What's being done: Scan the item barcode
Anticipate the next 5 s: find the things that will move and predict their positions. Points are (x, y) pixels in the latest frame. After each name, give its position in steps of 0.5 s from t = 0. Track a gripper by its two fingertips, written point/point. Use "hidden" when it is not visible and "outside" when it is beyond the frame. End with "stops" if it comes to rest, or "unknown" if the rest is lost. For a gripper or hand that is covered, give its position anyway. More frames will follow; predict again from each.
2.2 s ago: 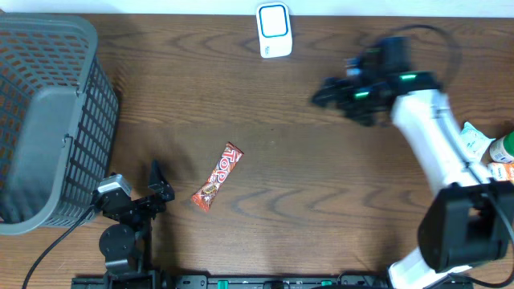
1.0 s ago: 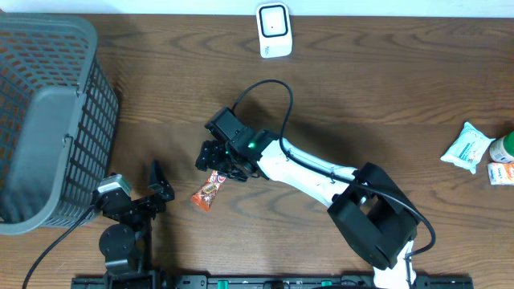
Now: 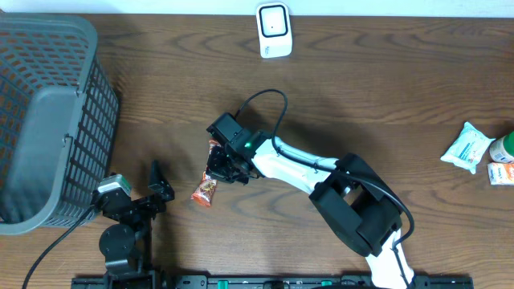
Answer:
red candy bar: (210, 173) (255, 185) (277, 214) stops
robot's right gripper: (215, 176)/(215, 176) (253, 190)/(253, 190) (276, 185)/(276, 185) (291, 183)/(291, 183) (275, 147)/(302, 124) (277, 189)/(290, 159) (239, 182)/(259, 182) (254, 191)/(282, 208) (265, 199)/(285, 215) (274, 204)/(293, 220) (274, 208)/(285, 219)

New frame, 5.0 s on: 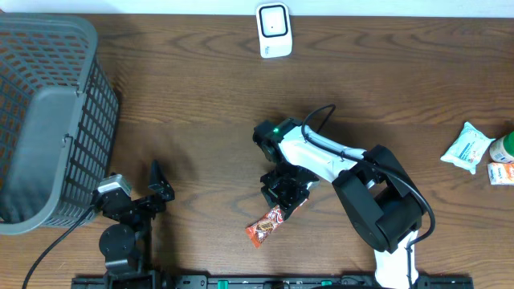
red candy bar: (278, 215) (280, 225) (267, 205) (243, 181) (221, 169) (225, 168) (227, 155) (230, 143) (251, 83) (264, 33) (269, 27)
robot's right gripper: (274, 208)/(285, 219) (275, 219)/(281, 225) (281, 227)/(281, 227) (244, 171)/(244, 171) (213, 178)/(213, 178) (225, 175)/(225, 175) (226, 175)/(226, 175) (232, 144)/(232, 144) (259, 77)/(259, 77) (281, 50)/(281, 50) (276, 32)/(276, 32)

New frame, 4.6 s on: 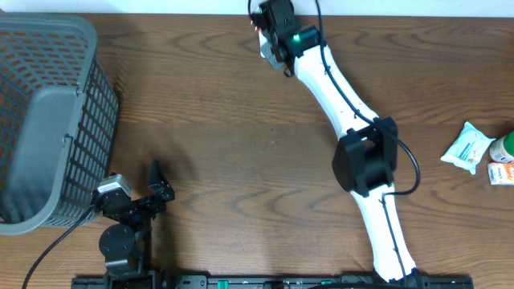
red candy bar: (267, 24) (270, 28) (273, 31) (253, 37) (253, 33) (257, 25) (254, 31) (286, 58) (362, 85) (437, 106) (447, 121)
robot's right gripper: (281, 42)/(281, 42) (273, 32)/(273, 32) (271, 27)/(271, 27) (248, 35)/(248, 35) (254, 27)/(254, 27) (262, 27)/(262, 27) (248, 22)/(248, 22) (276, 56)/(276, 56) (358, 78)/(358, 78) (443, 101)/(448, 107) (463, 116)/(475, 136)

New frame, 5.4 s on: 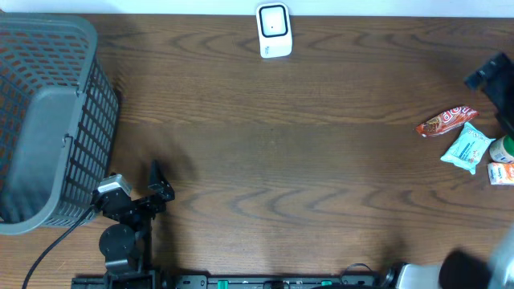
robot's right gripper: (470, 79)/(503, 119) (498, 147)/outside (462, 273)/outside outside outside (476, 208)/outside (442, 152)/(477, 161) (422, 148)/(452, 161) (406, 154)/(435, 170) (402, 156)/(435, 172) (401, 156)/(435, 172)

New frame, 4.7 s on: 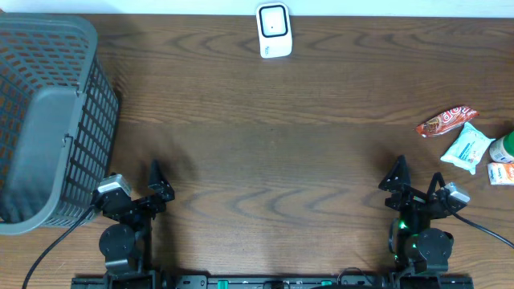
robot's left gripper: (116, 174)/(154, 162) (116, 174)/(154, 162) (116, 174)/(154, 162) (131, 170)/(169, 163) (131, 170)/(169, 163) (126, 171)/(165, 162) stops

